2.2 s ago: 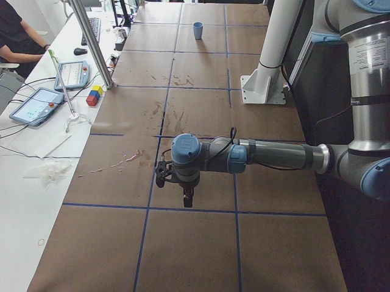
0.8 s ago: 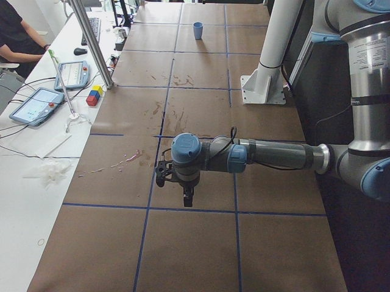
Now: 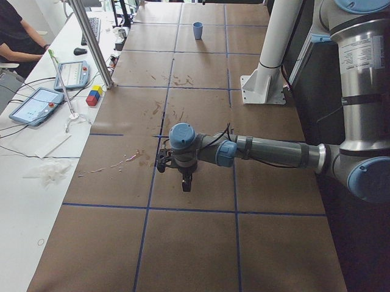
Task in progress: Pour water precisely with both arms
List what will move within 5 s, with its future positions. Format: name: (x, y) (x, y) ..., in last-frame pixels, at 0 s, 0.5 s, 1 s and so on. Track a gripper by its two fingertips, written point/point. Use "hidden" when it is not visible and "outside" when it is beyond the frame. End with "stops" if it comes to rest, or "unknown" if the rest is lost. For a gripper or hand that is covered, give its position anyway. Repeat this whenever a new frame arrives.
green bowl: hidden hidden (184, 158) (184, 158) hidden hidden hidden (187, 88) (188, 87) (190, 86) (191, 85)
robot's left gripper: (189, 188)/(191, 168) (188, 174)/(188, 156) (186, 170)/(185, 154) (186, 170)/(186, 156) (187, 168)/(186, 160) (184, 154)/(184, 153) (180, 123)/(180, 123) (183, 101)/(183, 101) (192, 90)/(192, 90) stops

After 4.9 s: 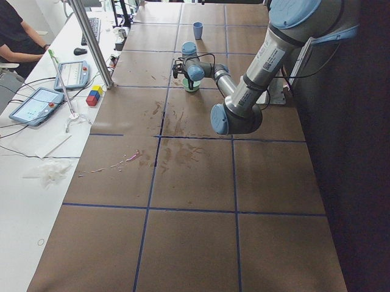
robot's left gripper: (192, 90)/(192, 89) (192, 91)/(192, 86) (191, 88)/(192, 78) (192, 87)/(192, 77) (191, 90)/(191, 79) (189, 92)/(189, 81) (188, 95)/(188, 83) stops
robot's right gripper: (204, 4)/(202, 1) (204, 4)/(202, 1) (203, 6)/(202, 3) (202, 9)/(201, 6) (205, 11)/(202, 8) (207, 17)/(205, 14) (208, 19)/(206, 15) (206, 23)/(204, 19) (204, 25)/(203, 20) stops

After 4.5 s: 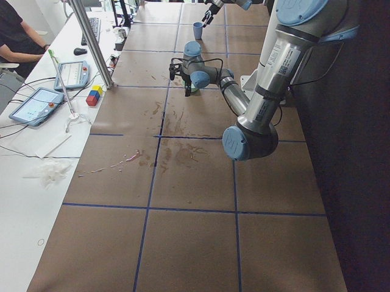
robot's right gripper: (204, 26)/(203, 21) (204, 28)/(203, 22) (205, 29)/(204, 23) (204, 31)/(203, 24) (203, 31)/(202, 25) (202, 32)/(201, 26) (201, 35)/(200, 29) (201, 34)/(200, 28) (200, 33)/(199, 26) stops

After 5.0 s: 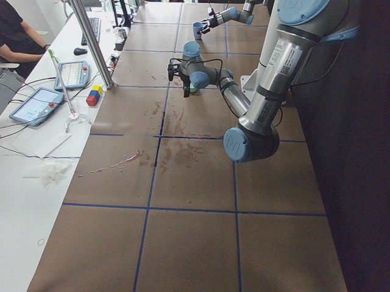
robot's right gripper: (198, 32)/(197, 26) (197, 32)/(196, 25) (196, 32)/(195, 26) (195, 31)/(195, 25) (193, 31)/(192, 25) (189, 33)/(188, 26) (188, 47)/(187, 38) (190, 59)/(189, 49) (192, 65)/(191, 54) (192, 69)/(190, 58) (192, 71)/(190, 59)

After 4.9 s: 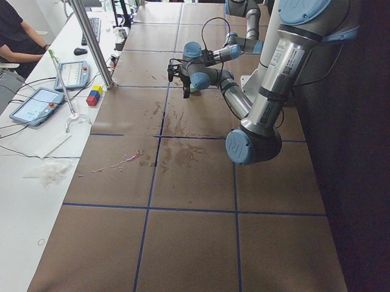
robot's right gripper: (192, 71)/(190, 59) (192, 70)/(189, 59) (192, 70)/(189, 58) (192, 69)/(188, 58) (191, 69)/(188, 57) (191, 69)/(188, 58) (189, 68)/(187, 57) (190, 57)/(189, 48) (193, 44)/(192, 38) (195, 30)/(195, 26) (197, 28)/(196, 24)

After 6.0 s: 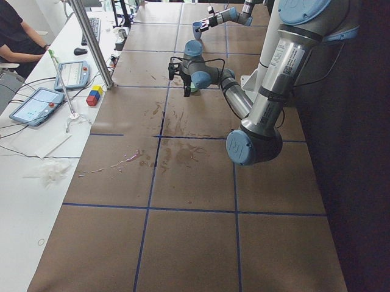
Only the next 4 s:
robot's right gripper: (196, 30)/(196, 26) (196, 31)/(195, 26) (195, 31)/(195, 27) (196, 31)/(195, 26) (196, 30)/(196, 25) (196, 28)/(196, 23) (197, 25)/(196, 20) (195, 23)/(195, 19) (191, 19)/(191, 14)

